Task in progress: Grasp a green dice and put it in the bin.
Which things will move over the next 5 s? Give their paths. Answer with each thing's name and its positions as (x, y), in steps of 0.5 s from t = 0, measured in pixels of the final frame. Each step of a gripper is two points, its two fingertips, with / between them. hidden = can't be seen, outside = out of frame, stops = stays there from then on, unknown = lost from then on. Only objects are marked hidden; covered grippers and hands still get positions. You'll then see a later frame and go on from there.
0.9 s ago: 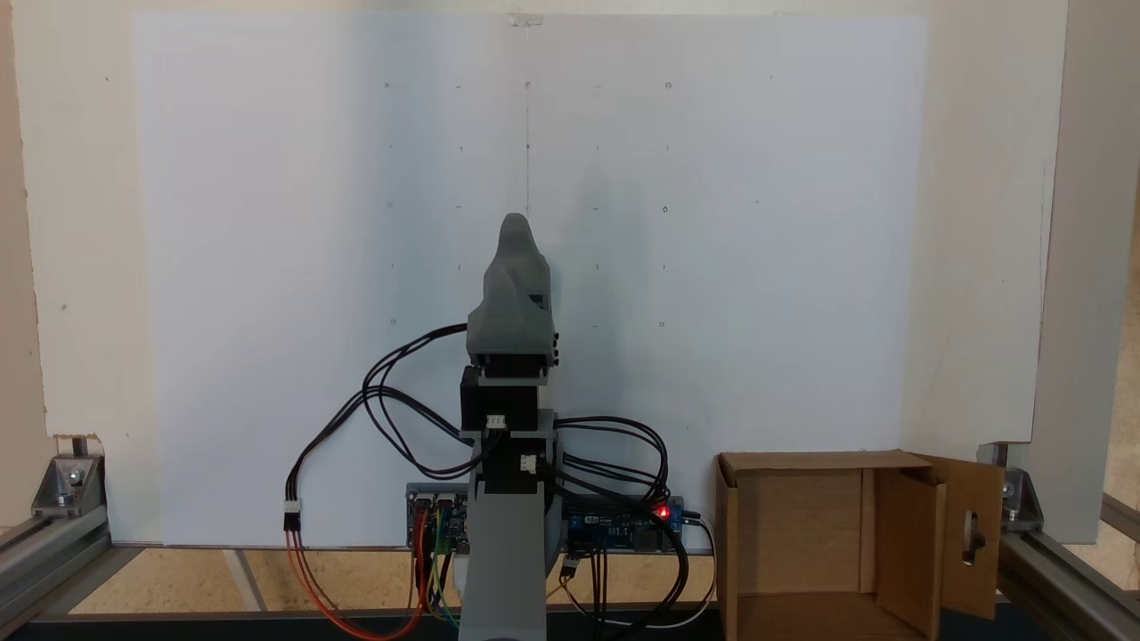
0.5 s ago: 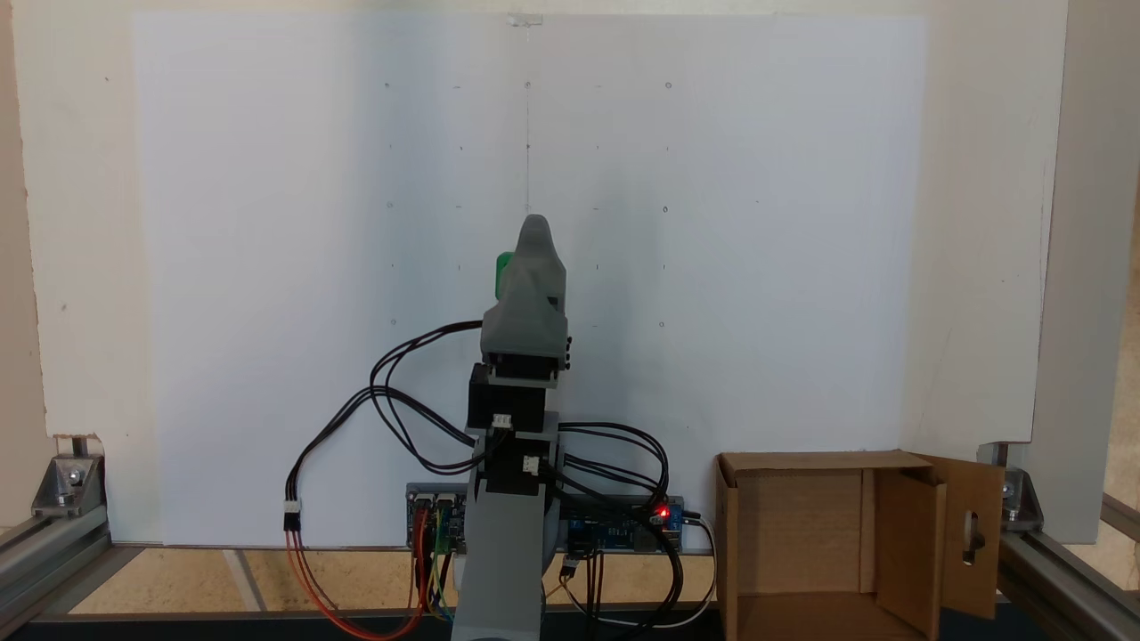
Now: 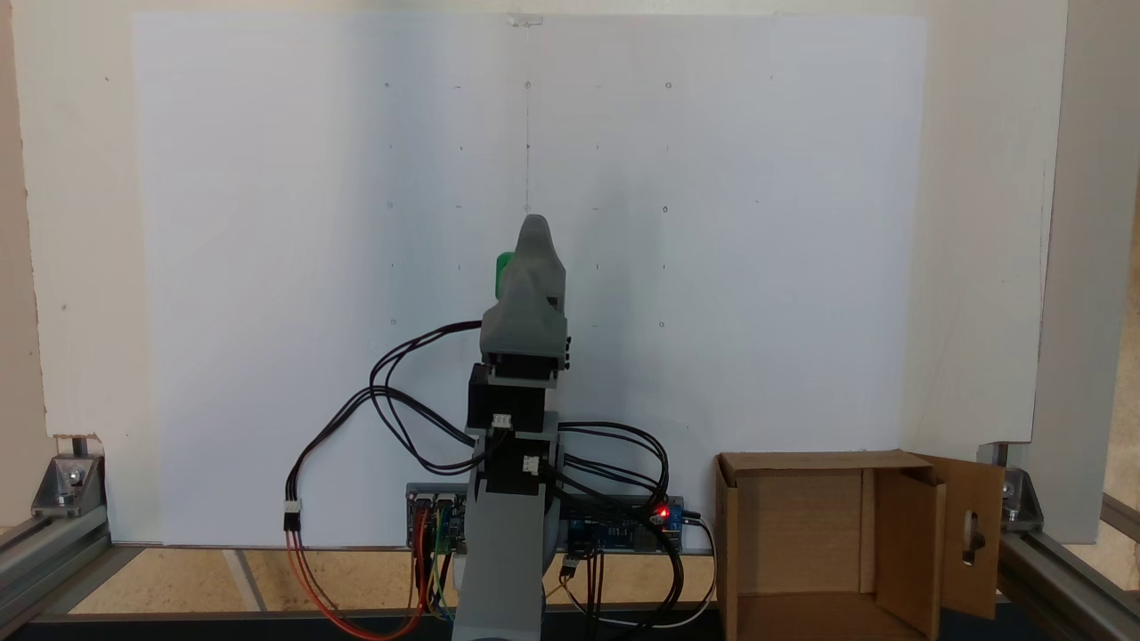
gripper: (520, 286)/(529, 249) (519, 303)/(529, 258) (519, 303)/(529, 258) (522, 203)/(533, 175) (537, 149)/(535, 184) (521, 252)/(519, 324) (525, 246)/(521, 318) (531, 229)/(523, 301) (528, 228)/(521, 297) stops

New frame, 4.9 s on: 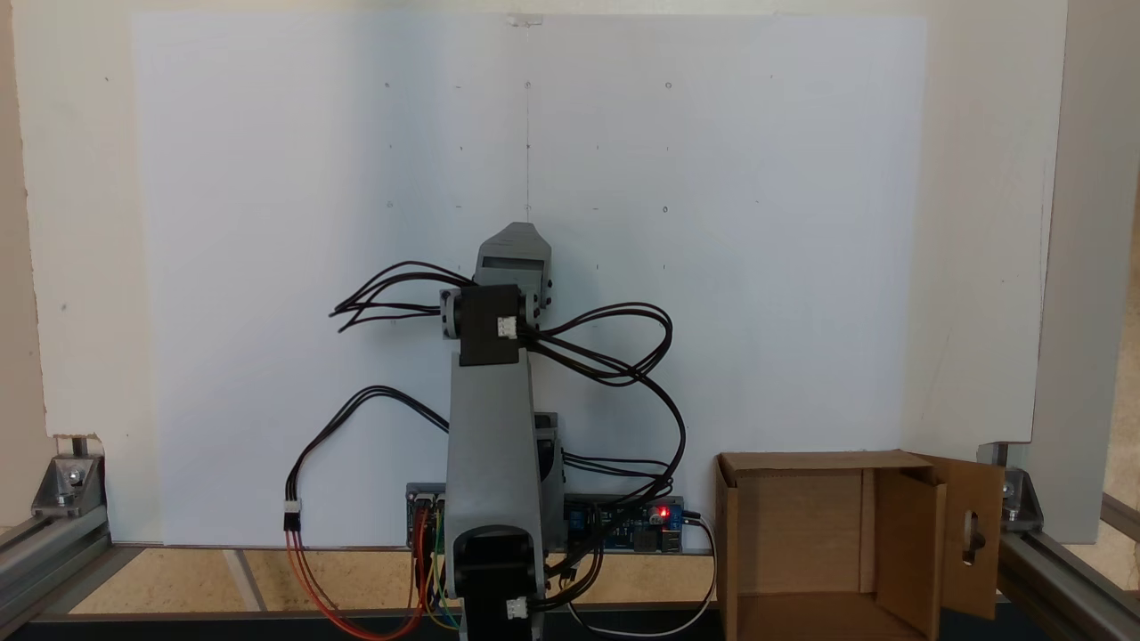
green dice: hidden hidden hidden hidden hidden (789, 360) hidden hidden (796, 532) stops
gripper: (520, 228)/(515, 295) (526, 225)/(519, 292) (528, 227)/(520, 290) (525, 252)/(521, 284) (560, 189)/(549, 226) (843, 346)/(802, 359) (905, 544)/(864, 538) (1043, 531)/(941, 515) (724, 157)/(681, 209) (483, 153)/(493, 190) (544, 177)/(545, 182)

